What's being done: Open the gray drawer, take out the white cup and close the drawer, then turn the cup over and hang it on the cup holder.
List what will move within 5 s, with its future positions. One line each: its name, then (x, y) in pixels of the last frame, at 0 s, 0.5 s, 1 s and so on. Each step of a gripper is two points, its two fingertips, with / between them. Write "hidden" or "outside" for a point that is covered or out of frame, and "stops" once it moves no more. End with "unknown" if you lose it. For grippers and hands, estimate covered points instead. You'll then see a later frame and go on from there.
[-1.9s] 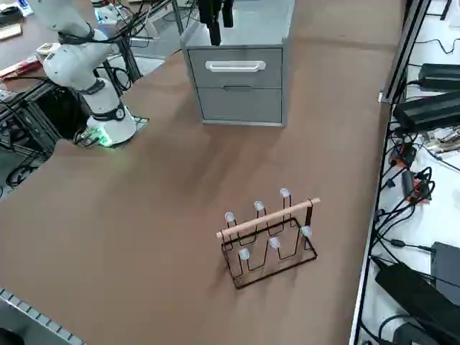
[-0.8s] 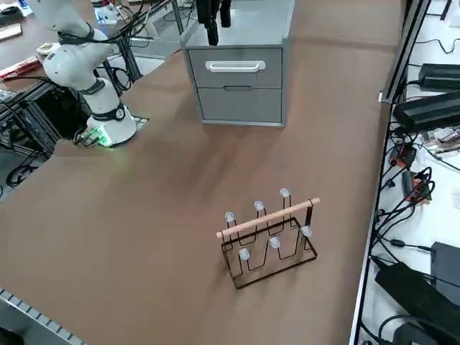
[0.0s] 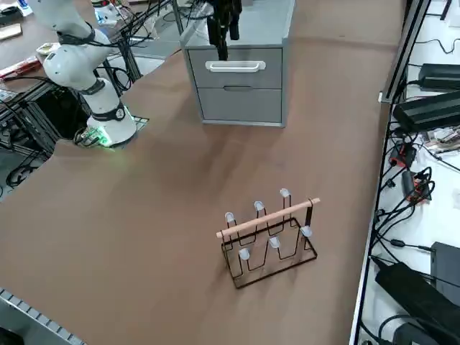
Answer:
gripper: (224, 60)/(236, 40) (218, 82)/(228, 61) (219, 84)/(227, 62) (224, 82)/(230, 61) (229, 82)/(233, 60) (230, 85)/(234, 63) (232, 87)/(236, 64) (234, 85)/(238, 63) (235, 87)/(239, 65) stops

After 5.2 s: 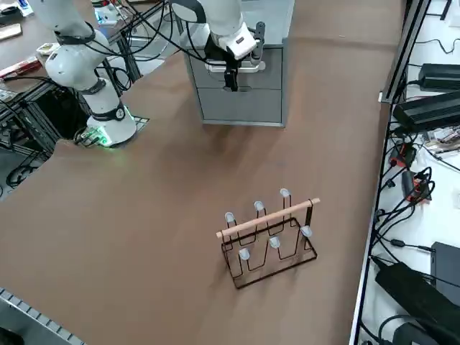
gray drawer with white handle: (236, 69) (235, 70) (232, 76) (230, 81) (227, 86) (225, 89) stops
white cup with black handle: hidden hidden hidden (237, 78) (235, 83) (233, 89) stops
gripper: (234, 90)/(239, 68) (233, 92)/(237, 70) (225, 107)/(229, 83) (217, 117)/(221, 92) (212, 126)/(215, 100) (209, 134)/(212, 108) (206, 126)/(208, 98) (206, 91)/(213, 64) (215, 59)/(224, 36) (218, 47)/(235, 29) (220, 52)/(243, 40)

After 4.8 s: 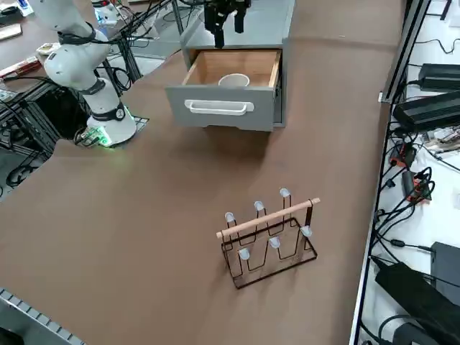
white cup with black handle: (232, 90) (232, 90) (232, 90) (232, 90) (232, 90) (232, 90) (232, 90) (233, 90) (233, 90) (231, 76) (226, 58)
gripper: (219, 47)/(240, 33) (222, 58)/(245, 47) (227, 71)/(244, 59) (230, 78)/(240, 64) (230, 85)/(231, 70) (230, 88)/(227, 73) (230, 91)/(226, 78) (230, 91)/(228, 86) (232, 86)/(232, 85) (231, 74)/(231, 73) (226, 45)/(226, 44)

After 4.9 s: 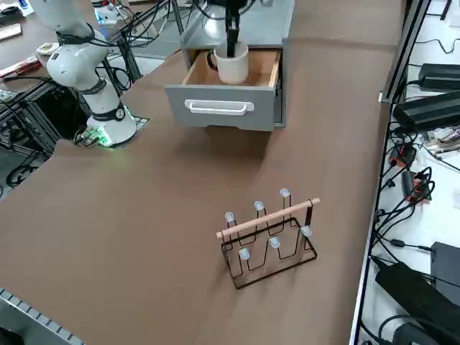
white cup with black handle: (230, 63) (213, 45) (194, 83) (192, 131) (196, 165) (201, 183) (205, 193) (207, 201) (206, 202) stops
gripper: (230, 53)/(230, 52) (212, 37)/(212, 36) (188, 67)/(187, 66) (182, 129)/(180, 128) (185, 162)/(183, 161) (188, 180)/(185, 180) (192, 190)/(188, 189) (195, 202)/(192, 201) (198, 204)/(192, 203) (207, 201)/(183, 197) (214, 176)/(189, 170)

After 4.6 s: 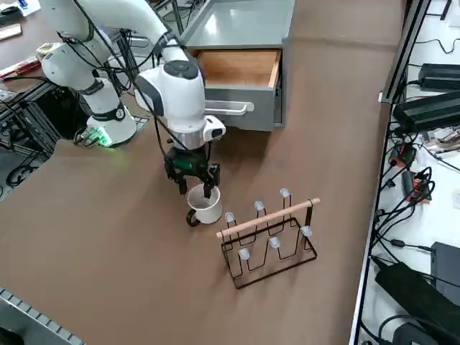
gray drawer with white handle: (225, 90) (225, 90) (225, 90) (225, 90) (226, 88) (228, 85) (232, 77) (234, 73) (235, 71) stops
gripper: (208, 197)/(184, 192) (216, 169)/(191, 161) (213, 150)/(199, 130) (217, 132)/(216, 124) (222, 122)/(222, 121) (231, 112)/(231, 111) (237, 98)/(237, 98) (238, 91)/(239, 91) (242, 84)/(242, 83) (242, 82)/(242, 82) (244, 81)/(244, 80)

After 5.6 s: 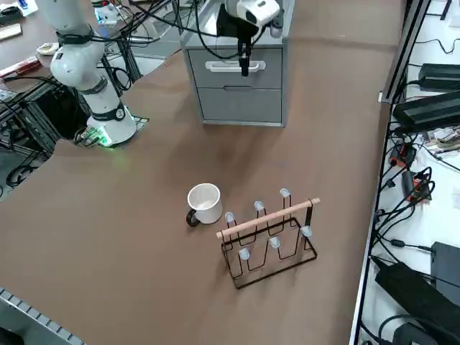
gripper: (245, 72)/(245, 71) (237, 63)/(238, 58) (228, 69)/(231, 56) (217, 79)/(223, 63) (203, 107)/(213, 86) (187, 143)/(189, 117) (172, 190)/(161, 161) (172, 208)/(154, 185) (182, 221)/(162, 204) (190, 223)/(171, 208) (199, 227)/(182, 211)

